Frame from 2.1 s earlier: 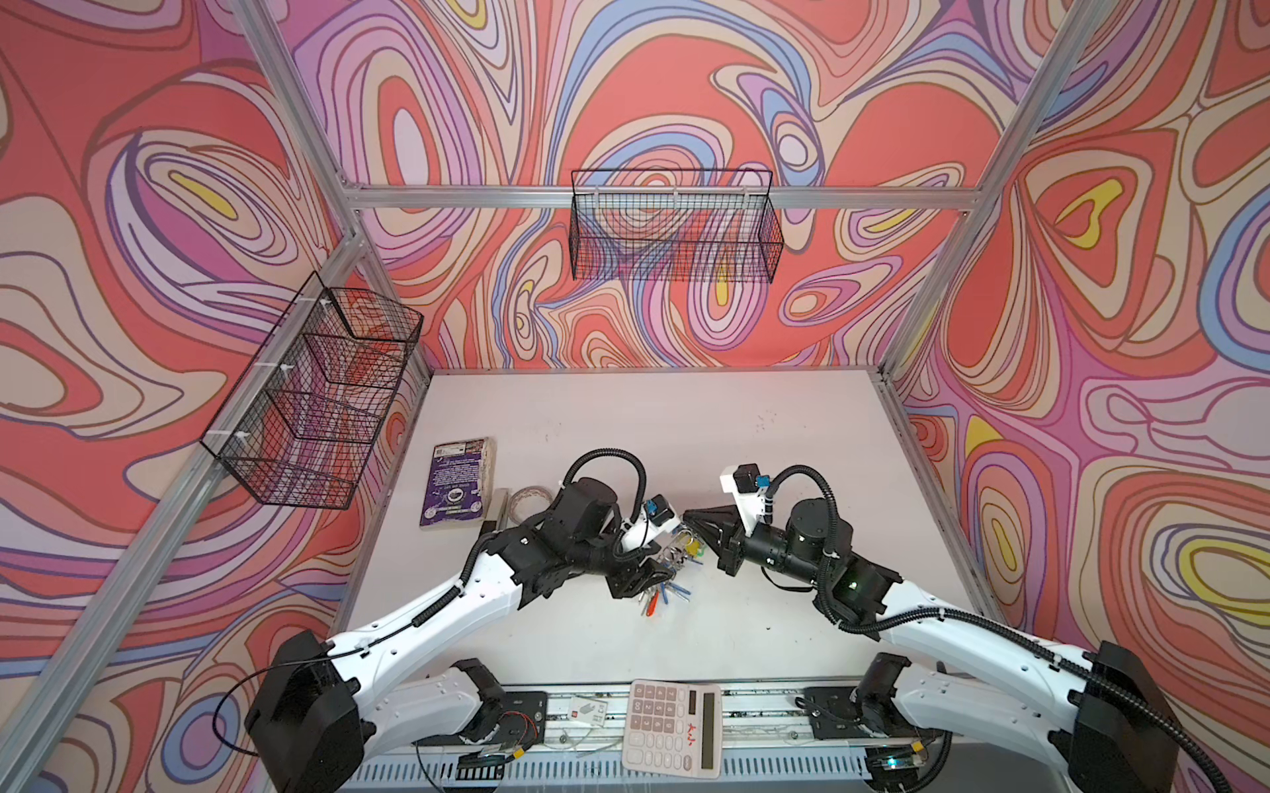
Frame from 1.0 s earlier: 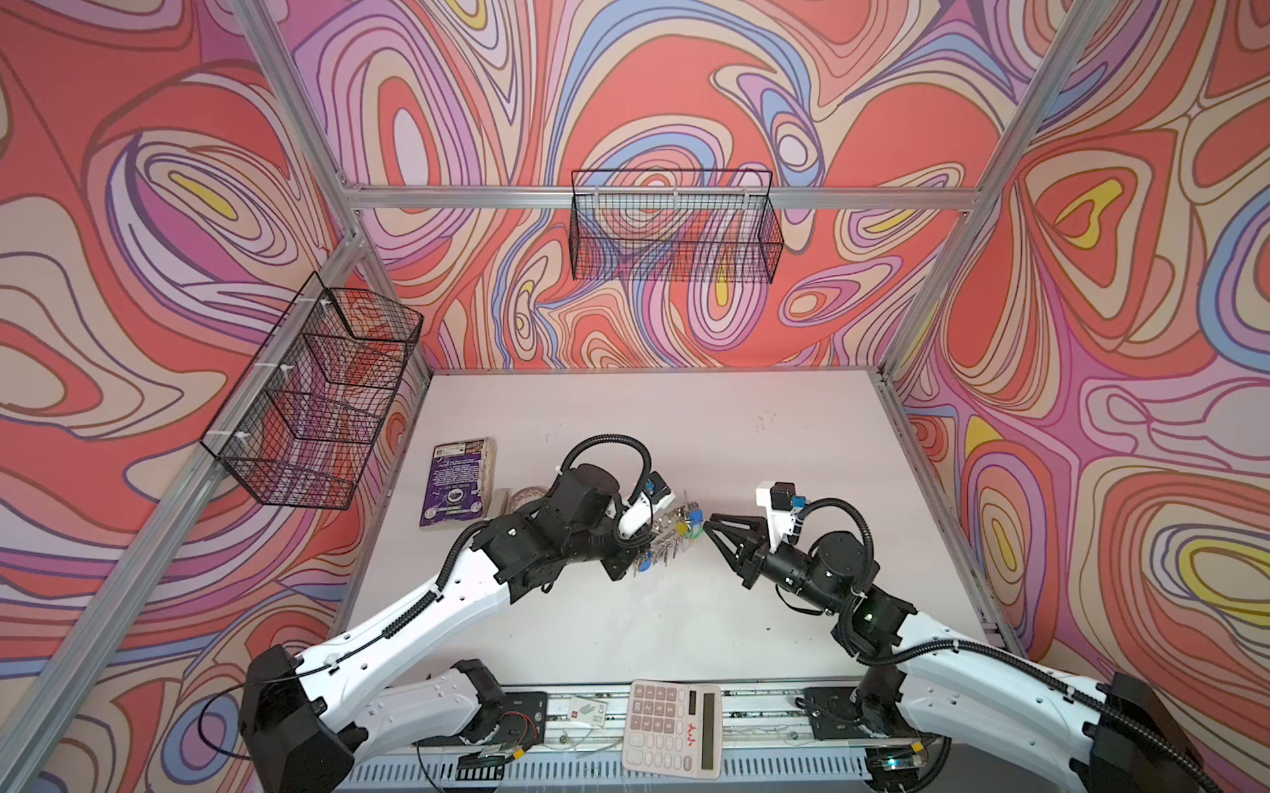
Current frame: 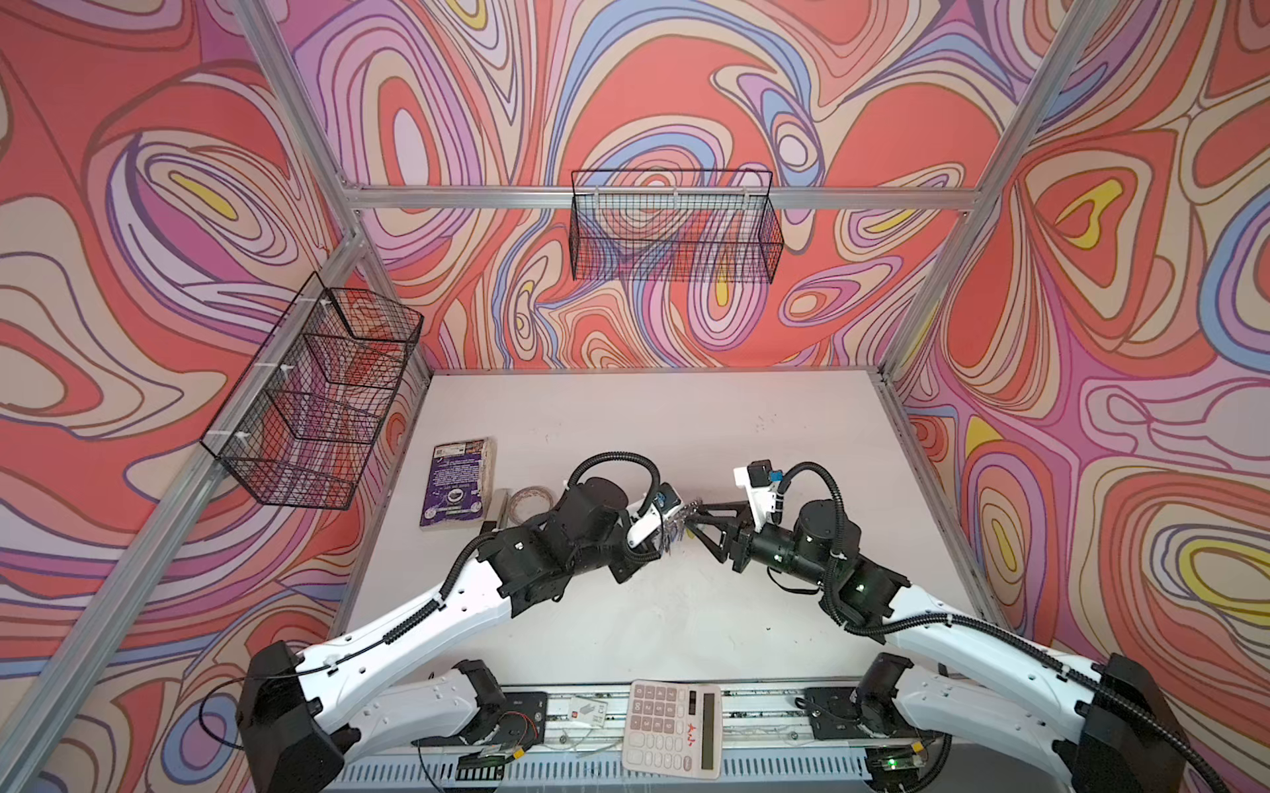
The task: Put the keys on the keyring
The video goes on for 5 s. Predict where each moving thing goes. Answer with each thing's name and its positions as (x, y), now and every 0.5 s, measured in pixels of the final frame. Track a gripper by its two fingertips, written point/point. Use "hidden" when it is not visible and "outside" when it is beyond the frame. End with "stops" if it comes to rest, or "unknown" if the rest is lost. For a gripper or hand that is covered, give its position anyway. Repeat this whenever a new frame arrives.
large metal keyring with colored keys: (673, 525) (675, 521) (678, 517) (675, 519) (673, 519) (675, 519) (674, 522) (673, 525) (670, 554) (669, 561) (667, 568)
robot's right gripper: (686, 519)/(698, 509) (688, 509)/(695, 504) (701, 497)/(708, 492) (688, 500)/(693, 497) (683, 508)/(686, 506) (685, 508)/(687, 507) (685, 509)/(686, 509) (682, 502)/(682, 502) (684, 512)/(684, 512) (684, 519)/(684, 519) (681, 525)/(681, 525)

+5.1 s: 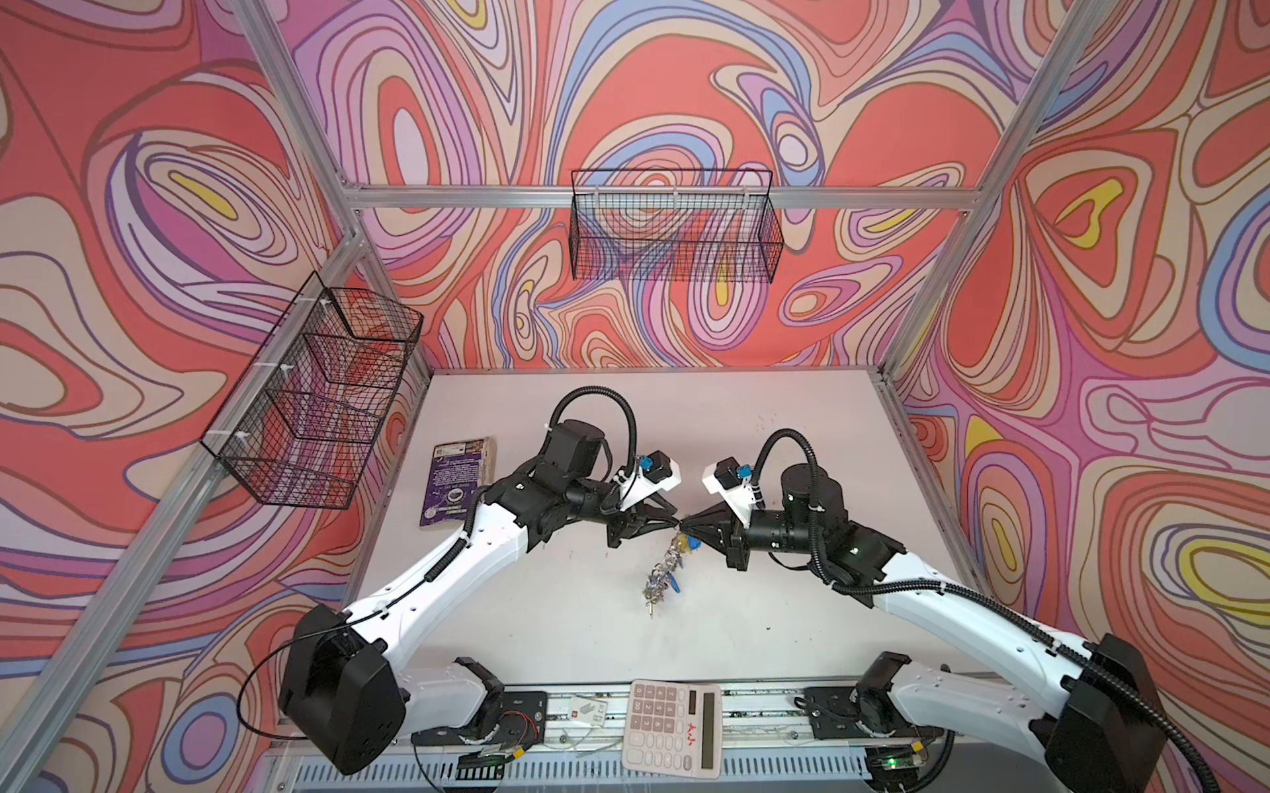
large metal keyring with colored keys: (667, 569) (667, 570) (668, 572) (671, 573) (679, 572) (687, 570) (686, 566) (685, 569) (685, 572) (687, 577) (687, 551)
robot's right gripper: (680, 526)/(680, 526) (679, 527)/(679, 527) (679, 528)/(679, 528) (685, 520)/(689, 510) (701, 513)/(711, 503) (695, 509)/(709, 504) (689, 503)/(702, 510) (675, 514)/(684, 521) (683, 515)/(685, 516) (688, 521)/(688, 521) (703, 522)/(708, 527)

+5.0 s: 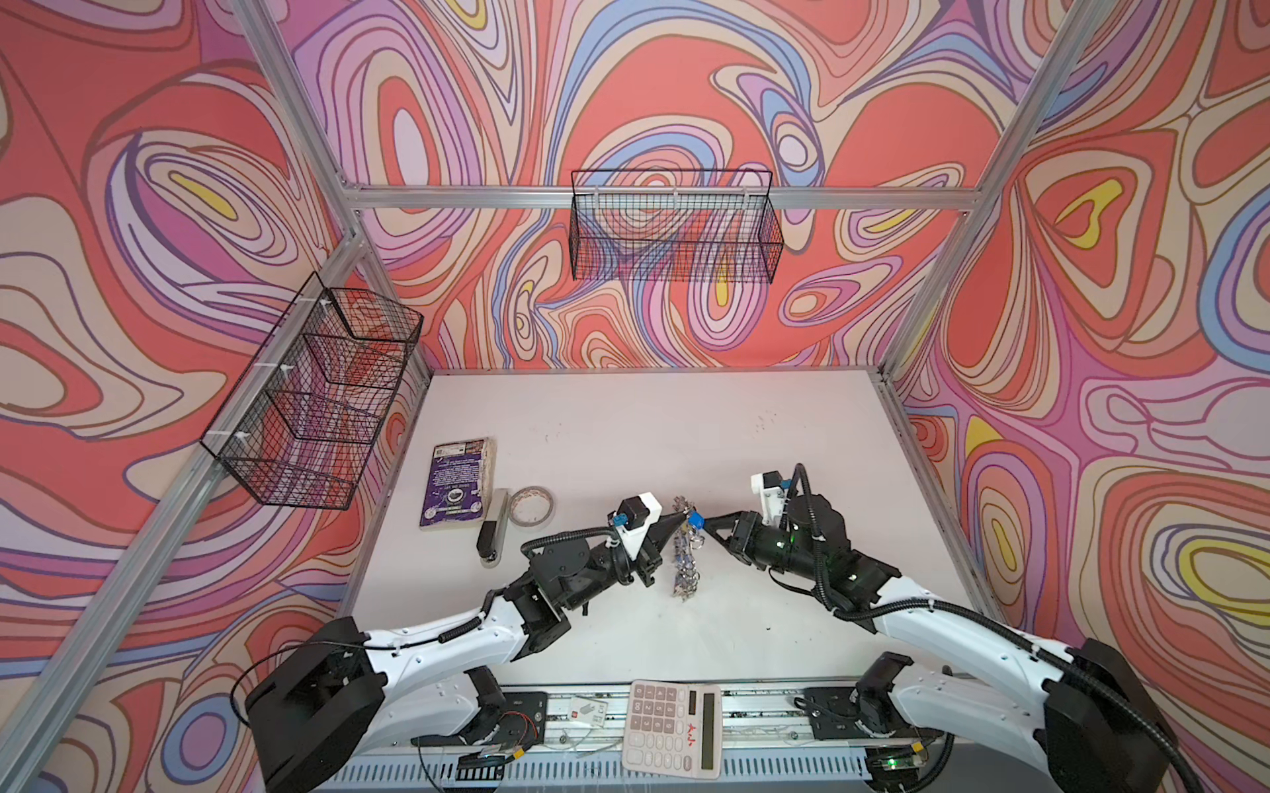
robot's right gripper: (703, 522)/(708, 527) (700, 496)/(704, 495) (698, 511)/(699, 510) (696, 512)/(696, 511) (711, 507)/(711, 502) (703, 505)/(703, 502) (705, 509)/(705, 508) (708, 511)/(708, 511) (712, 519)/(712, 519) (700, 530)/(700, 530) (698, 533)/(698, 533)

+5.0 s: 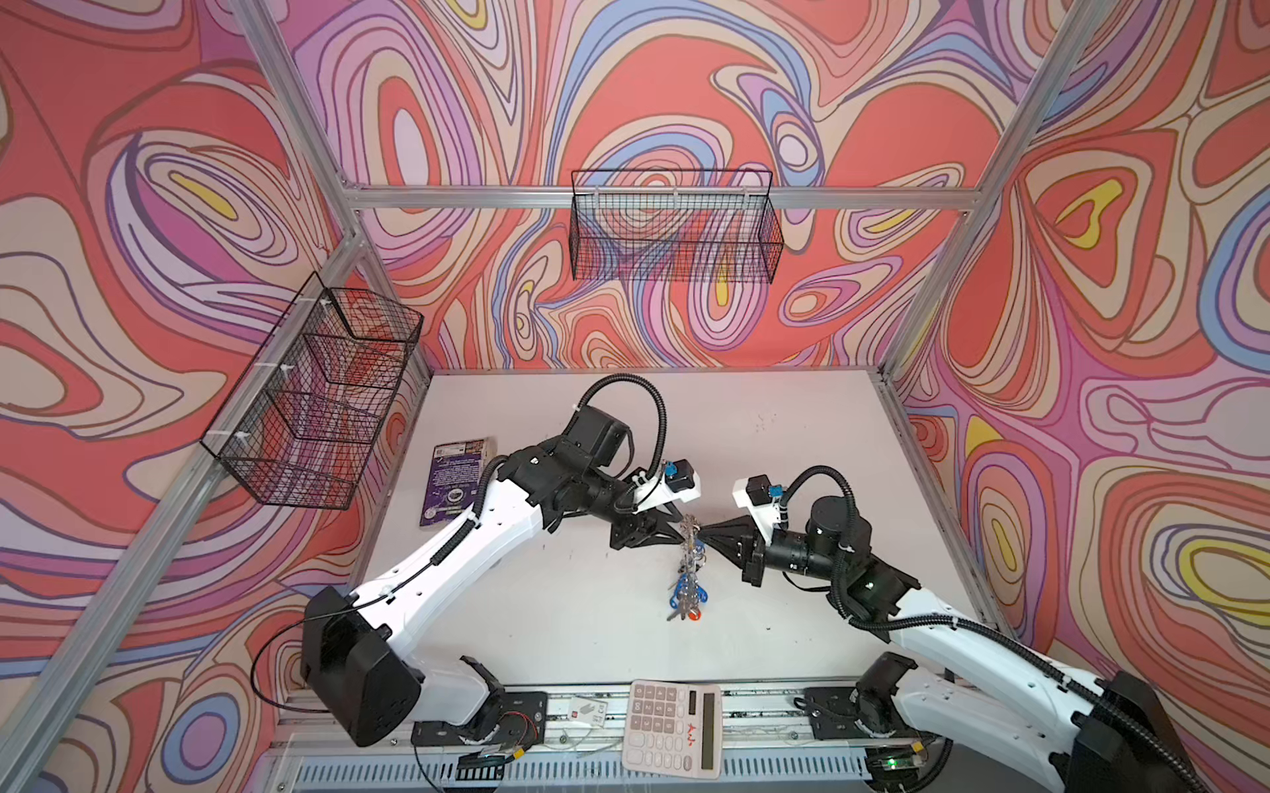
large metal keyring with colored keys: (689, 569) (689, 580) (687, 581) (687, 581) (688, 571) (690, 554) (697, 546) (701, 538) (699, 535) (696, 545) (692, 548)
robot's left gripper: (681, 521)/(681, 541) (690, 526)/(690, 538) (693, 532)/(693, 538) (693, 536)/(693, 536) (685, 539)/(686, 539) (682, 516)/(682, 516) (689, 502)/(690, 503) (693, 501)/(694, 501) stops
robot's right gripper: (698, 533)/(698, 533) (698, 534)/(698, 534) (697, 534)/(697, 534) (697, 537)/(697, 537) (710, 510)/(715, 503) (710, 492)/(718, 485) (702, 497)/(710, 490) (697, 495)/(702, 490) (701, 493)/(706, 486) (708, 475)/(708, 475) (690, 495)/(690, 495)

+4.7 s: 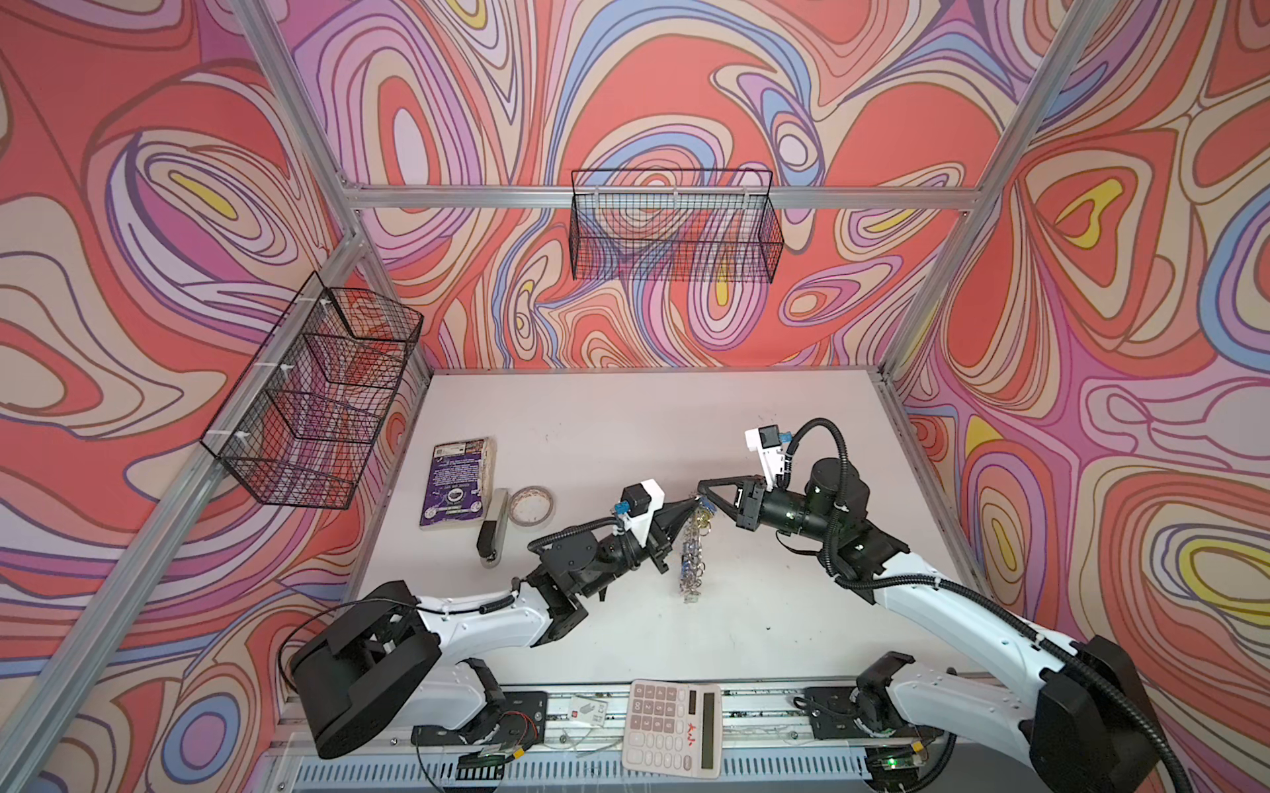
large metal keyring with colored keys: (695, 549) (690, 547) (685, 544) (704, 524) (716, 519) (713, 532) (704, 539) (702, 532) (701, 539) stops

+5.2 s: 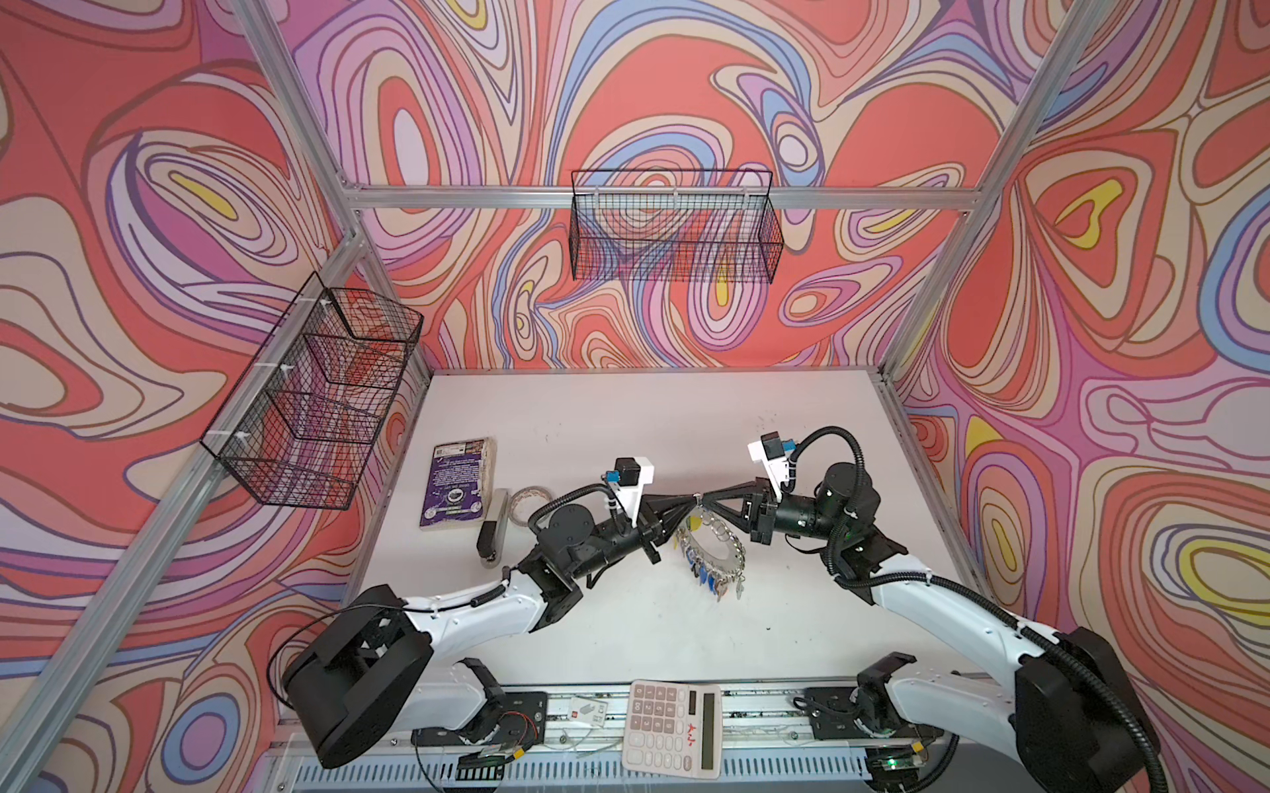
large metal keyring with colored keys: (710, 549) (688, 557) (667, 575) stops
robot's left gripper: (695, 500)/(695, 500) (680, 511)/(687, 520) (660, 527)/(663, 545) (672, 533)/(672, 543) (677, 536)/(677, 543) (678, 543)/(678, 543) (666, 521)/(667, 539) (675, 530)/(675, 542) (678, 534)/(678, 539) stops
robot's right gripper: (703, 499)/(703, 499) (691, 516)/(691, 516) (683, 531)/(683, 531) (682, 533)/(682, 533) stops

